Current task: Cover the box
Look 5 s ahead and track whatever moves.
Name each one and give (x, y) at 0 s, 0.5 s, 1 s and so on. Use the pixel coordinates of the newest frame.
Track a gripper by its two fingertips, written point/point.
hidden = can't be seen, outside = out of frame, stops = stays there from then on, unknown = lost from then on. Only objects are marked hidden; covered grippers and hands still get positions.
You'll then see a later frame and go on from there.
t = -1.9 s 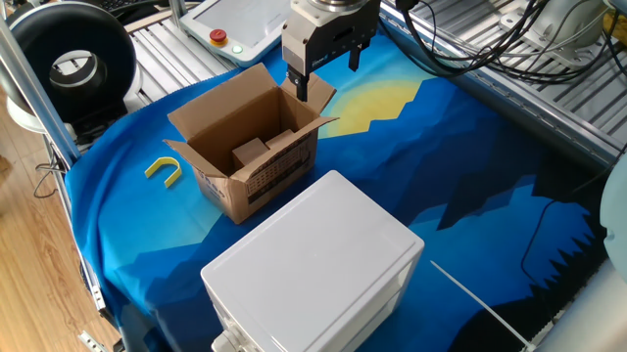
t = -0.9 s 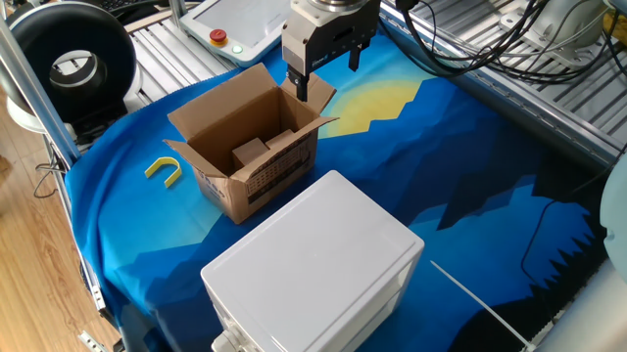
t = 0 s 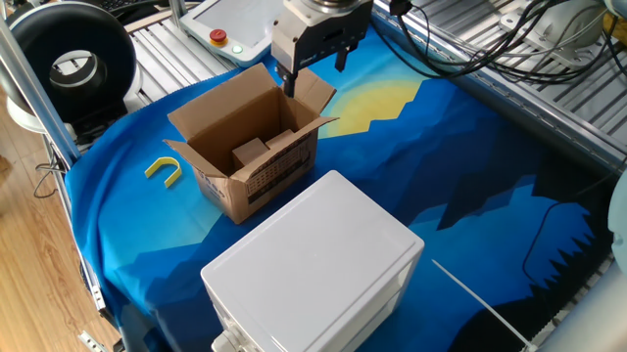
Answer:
gripper: (313, 81)/(316, 80) (310, 81)/(313, 79) (309, 81)/(313, 80) (309, 82)/(312, 80) (310, 82)/(313, 80) (313, 80)/(316, 78) (316, 79)/(319, 78) (325, 75)/(328, 73) (334, 71)/(337, 69) (338, 83)/(341, 81) (328, 95)/(331, 93)

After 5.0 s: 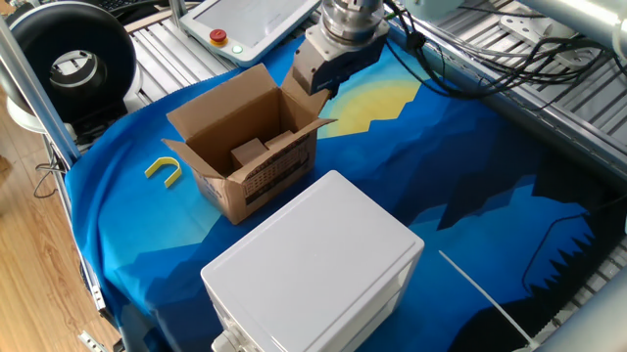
gripper: (327, 95)/(330, 94) (314, 90)/(318, 89) (293, 88)/(297, 86) (289, 104)/(292, 102) (295, 118)/(299, 116) (294, 126)/(297, 124) (301, 128)/(304, 127) (305, 129)/(308, 127) (297, 129)/(301, 127) (292, 111)/(295, 109) (284, 102)/(287, 100)

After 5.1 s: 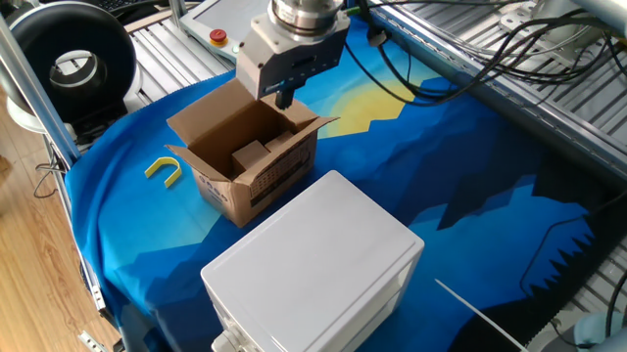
gripper: (281, 105)/(285, 104) (282, 103)/(285, 101) (299, 88)/(303, 86) (312, 83)/(315, 81) (315, 86)/(318, 84) (310, 92)/(313, 90) (295, 106)/(298, 104) (258, 152)/(261, 150) (272, 122)/(275, 120) (287, 106)/(291, 103) (291, 108)/(294, 106)

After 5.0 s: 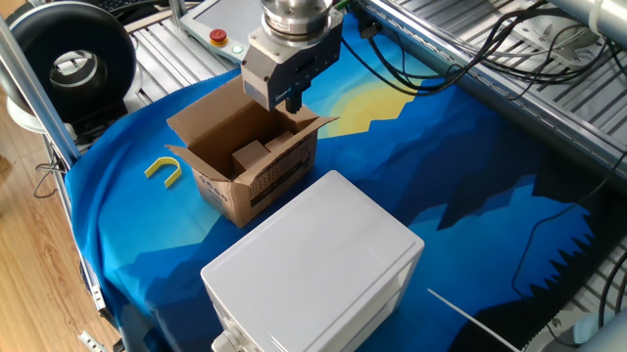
gripper: (292, 109)/(295, 106) (288, 106)/(291, 104) (288, 106)/(291, 104) (264, 101)/(267, 99) (202, 123)/(206, 121) (144, 184)/(149, 182) (154, 178)/(158, 176) (170, 161)/(174, 158) (186, 139)/(190, 137) (205, 128)/(209, 125) (212, 136)/(215, 134)

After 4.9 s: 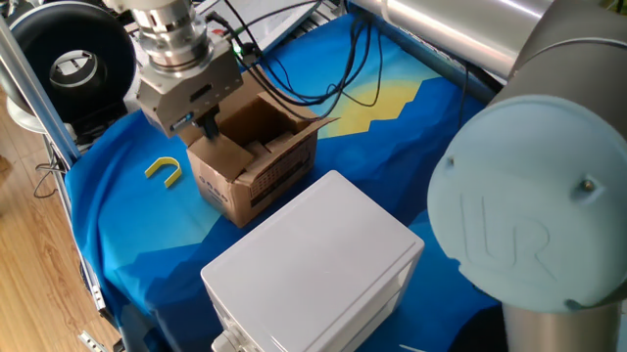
gripper: (212, 133)/(215, 130) (211, 146)/(214, 144) (197, 144)/(200, 142) (203, 141)/(206, 138) (205, 138)/(208, 136) (199, 124)/(203, 122) (189, 89)/(193, 87) (168, 66)/(171, 64) (159, 57)/(163, 56) (171, 71)/(175, 69) (195, 111)/(198, 109)

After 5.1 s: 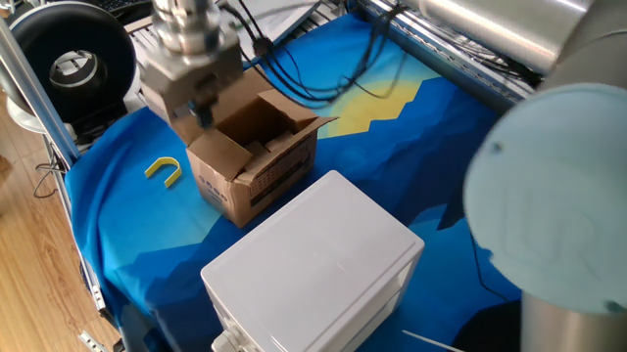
gripper: (202, 122)/(206, 119) (229, 144)/(231, 141) (230, 152)/(233, 149) (222, 152)/(225, 150) (219, 153)/(222, 150) (212, 154)/(216, 152) (213, 157)/(216, 155) (215, 143)/(218, 141) (227, 111)/(230, 109) (246, 91)/(249, 89) (256, 86)/(258, 83)

